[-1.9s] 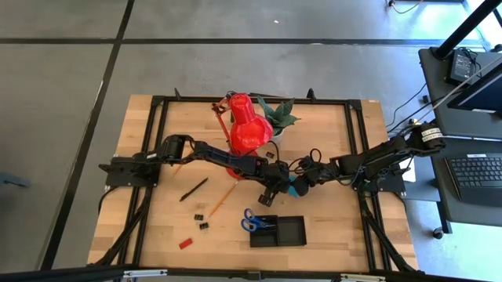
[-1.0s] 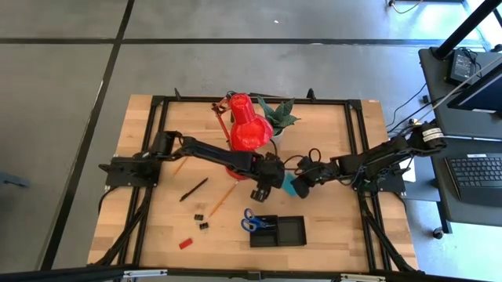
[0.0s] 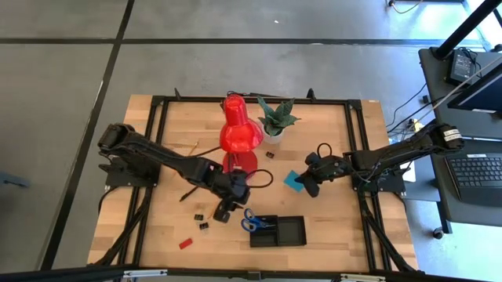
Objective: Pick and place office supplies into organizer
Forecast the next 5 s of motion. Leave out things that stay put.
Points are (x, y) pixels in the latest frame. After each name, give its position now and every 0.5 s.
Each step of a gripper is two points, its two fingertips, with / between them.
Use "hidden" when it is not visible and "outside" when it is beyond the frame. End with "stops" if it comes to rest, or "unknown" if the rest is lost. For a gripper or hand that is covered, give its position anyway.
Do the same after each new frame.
blue sticky note pad: (294, 181) (294, 181) (294, 182) (296, 197) (297, 218) (292, 225) (293, 228) stops
robot's left gripper: (246, 201)/(243, 207) (222, 225)/(219, 231) (216, 192)/(213, 198) (200, 166)/(199, 169) (203, 159)/(203, 161) stops
robot's right gripper: (295, 180)/(295, 180) (295, 180)/(295, 180) (295, 181)/(295, 180) (292, 194)/(292, 194) (295, 221)/(295, 220) (290, 231)/(290, 230) (294, 231)/(294, 231) (293, 230)/(293, 230) (292, 230)/(292, 230) (291, 233)/(291, 231) (291, 234)/(290, 229)

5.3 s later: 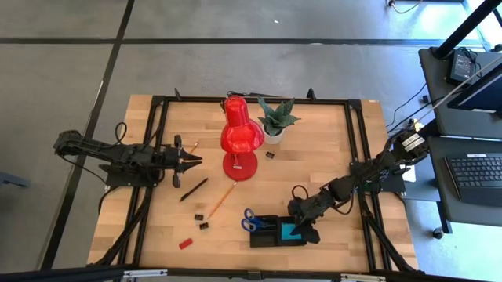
black binder clip: (270, 155) (270, 155) (270, 155) (270, 155) (270, 155) (270, 155) (270, 155) (270, 155) (270, 155) (268, 157) (285, 228)
robot's right gripper: (291, 235)/(290, 229) (293, 234)/(292, 227) (292, 230)/(291, 223) (290, 224)/(289, 217) (282, 187)/(282, 179) (272, 165)/(272, 158) (269, 162)/(270, 155) (270, 158)/(271, 153) (270, 155)/(270, 155) (271, 158)/(271, 157) (288, 227)/(288, 227)

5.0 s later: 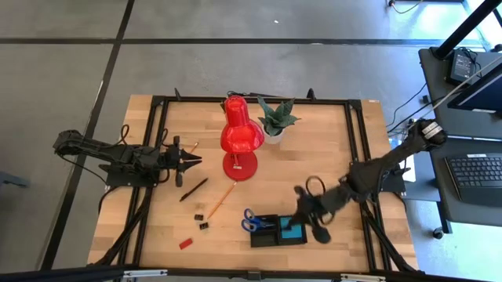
black binder clip: (285, 228) (282, 235) (281, 242) (275, 241) (271, 239) stops
robot's left gripper: (202, 158)/(202, 161) (202, 158)/(203, 160) (202, 158)/(203, 160) (202, 158)/(203, 160) (202, 158)/(203, 161) (202, 158)/(203, 161) (202, 158)/(203, 161) (202, 158)/(203, 160) (204, 160)/(204, 164) (211, 156)/(211, 165) (221, 180)/(222, 188)
robot's right gripper: (288, 227)/(288, 227) (278, 238)/(278, 238) (274, 243)/(274, 243) (270, 238)/(270, 238) (270, 239)/(270, 237) (271, 239)/(271, 236) (279, 241)/(278, 230) (296, 212)/(295, 202) (299, 179)/(299, 170) (300, 169)/(300, 161) (298, 170)/(297, 162)

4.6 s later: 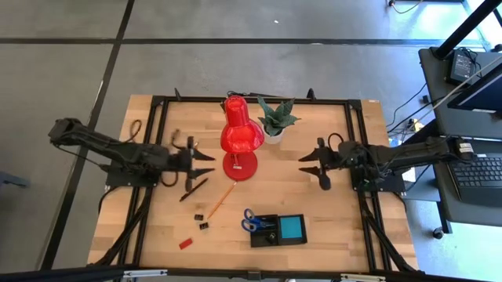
robot's left gripper: (216, 160)/(216, 169) (219, 188)/(219, 196) (206, 217)/(208, 224) (194, 217)/(196, 224) (197, 216)/(198, 223) (198, 217)/(199, 224) (197, 216)/(198, 222) (198, 215)/(199, 222) (198, 216)/(199, 223) stops

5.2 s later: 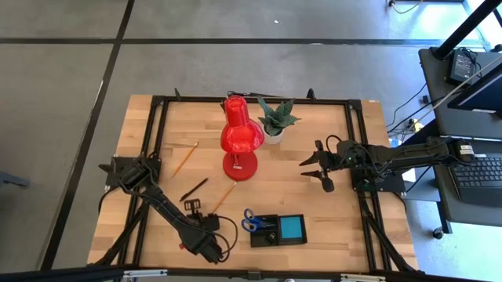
black binder clip: hidden hidden hidden (239, 244) (253, 243) stops
robot's left gripper: (197, 220)/(197, 221) (198, 221)/(198, 221) (197, 219)/(198, 219) (230, 238)/(230, 238) (251, 247)/(251, 247) (255, 239)/(255, 239) (256, 239)/(256, 240) (255, 239)/(256, 242) (237, 239)/(237, 243) (217, 232)/(218, 236) (211, 229)/(212, 233)

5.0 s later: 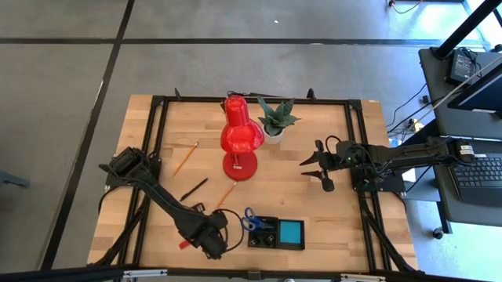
robot's left gripper: (211, 229)/(212, 233) (212, 223)/(216, 231) (209, 227)/(212, 235) (205, 227)/(209, 235) (205, 226)/(208, 233) (207, 223)/(210, 230) (207, 223)/(209, 228) (208, 226)/(208, 227) (219, 238)/(219, 239) (248, 243)/(248, 243) (255, 243)/(255, 243)

